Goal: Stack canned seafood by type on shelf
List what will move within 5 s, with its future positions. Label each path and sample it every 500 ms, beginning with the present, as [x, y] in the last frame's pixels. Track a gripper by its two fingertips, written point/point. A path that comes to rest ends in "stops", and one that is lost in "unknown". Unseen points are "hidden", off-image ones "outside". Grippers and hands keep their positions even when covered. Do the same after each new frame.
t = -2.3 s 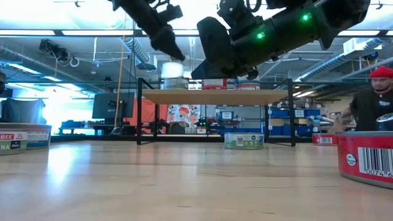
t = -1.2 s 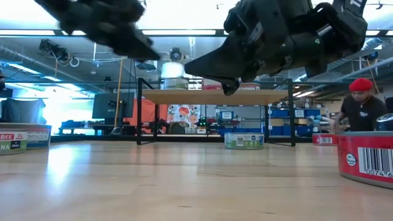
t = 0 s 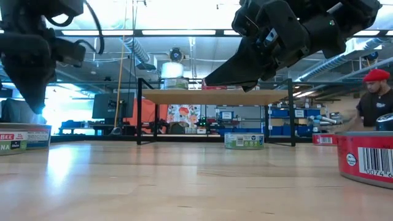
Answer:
blue and pink seafood can: [23, 136] [44, 137] [65, 137] [86, 137] [92, 138] [93, 138] [95, 138] [98, 138] [102, 138] [99, 138] [104, 129]
robot's left gripper: [39, 113]/[38, 113] [29, 125]/[26, 126] [49, 130]/[48, 131] [84, 119]/[84, 119] [86, 115]/[83, 114] [74, 115]/[59, 115] [77, 128]/[62, 131] [87, 117]/[75, 120] [85, 131]/[72, 136] [79, 133]/[79, 133] [84, 112]/[83, 112]

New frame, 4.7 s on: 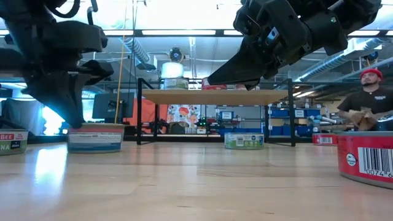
blue and pink seafood can: [96, 138] [109, 123] [123, 107] [136, 92] [135, 126] [132, 126] [137, 126] [146, 126] [154, 126] [158, 125] [158, 125]
robot's left gripper: [78, 127]/[78, 127] [89, 109]/[88, 109] [99, 103]/[99, 103] [135, 52]/[135, 52] [142, 75]/[142, 75] [142, 77]/[142, 77] [144, 76]/[143, 74] [144, 53]/[143, 52] [145, 28]/[144, 27] outside outside

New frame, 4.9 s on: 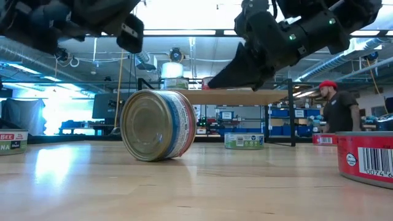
robot's left gripper: outside [122, 40]/[122, 40] [111, 55]/[110, 55] [111, 55]/[110, 55] [113, 61]/[112, 60] [112, 64]/[111, 64] [112, 65]/[111, 65] [110, 70]/[110, 70] [109, 72]/[109, 72] [108, 74]/[107, 73] [107, 76]/[107, 75]
robot's right gripper: [208, 86]/[208, 86] [198, 55]/[199, 56] [191, 34]/[194, 40] [194, 30]/[201, 42] [156, 52]/[177, 66] [144, 71]/[174, 80] [147, 81]/[177, 88] [150, 114]/[178, 114] [153, 108]/[172, 106] [149, 100]/[168, 101] [151, 100]/[166, 101]

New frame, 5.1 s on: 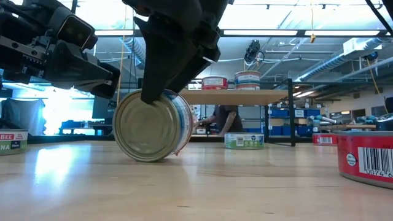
blue and pink seafood can: [153, 125] [182, 60] [203, 31] [230, 34] [251, 56] [264, 75] [261, 80] [261, 81] [259, 82] stops
robot's left gripper: [108, 75]/[107, 75] [108, 75]/[107, 75] [108, 76]/[108, 76] [108, 78]/[107, 77] [110, 77]/[110, 77] [110, 77]/[110, 77] [110, 78]/[109, 78] [112, 79]/[111, 79] [112, 80]/[111, 79] [111, 82]/[111, 82] [111, 83]/[111, 82]
robot's right gripper: [151, 100]/[166, 100] [183, 40]/[191, 42] [211, 19]/[213, 16] [230, 24]/[230, 16] [259, 62]/[257, 51] [262, 77]/[261, 65] [259, 88]/[259, 71] [258, 89]/[258, 73] [256, 90]/[259, 75] [250, 84]/[256, 72] [254, 56]/[261, 52]

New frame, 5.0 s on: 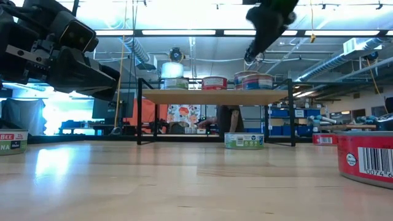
red seafood can: [328, 139] [328, 139] [328, 139] [328, 139] [328, 139] [330, 135] [323, 132] [315, 136] [319, 138] [331, 140] [351, 140]
robot's right gripper: [254, 56]/[261, 52] [313, 85]/[314, 85] [322, 114]/[322, 114] [320, 105]/[320, 105] [320, 121]/[320, 121] [341, 137]/[341, 137] [340, 120]/[340, 120] [319, 110]/[319, 110] [321, 138]/[321, 138] [333, 135]/[333, 135] [359, 138]/[359, 138]

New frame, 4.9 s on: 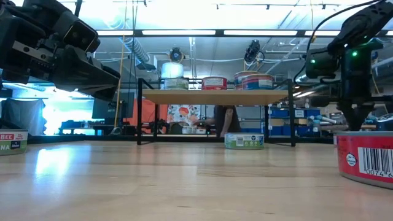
red seafood can: [351, 140] [350, 140] [326, 142] [294, 143] [286, 144] [285, 144] [284, 144] [265, 144] [223, 131] [183, 118] [179, 124]
robot's left gripper: [115, 81]/[114, 81] [115, 81]/[114, 81] [115, 81]/[114, 81] [114, 83]/[113, 83] [117, 84]/[116, 84] [121, 85]/[121, 85] [119, 92]/[119, 91] stops
robot's right gripper: [359, 138]/[359, 138] [353, 136]/[353, 136] [332, 134]/[332, 134] [294, 136]/[294, 136] [243, 94]/[246, 98] [274, 128]/[277, 124] [273, 145]/[275, 140] [261, 138]/[261, 137] [226, 109]/[226, 109] [174, 82]/[174, 82] [167, 82]/[167, 82]

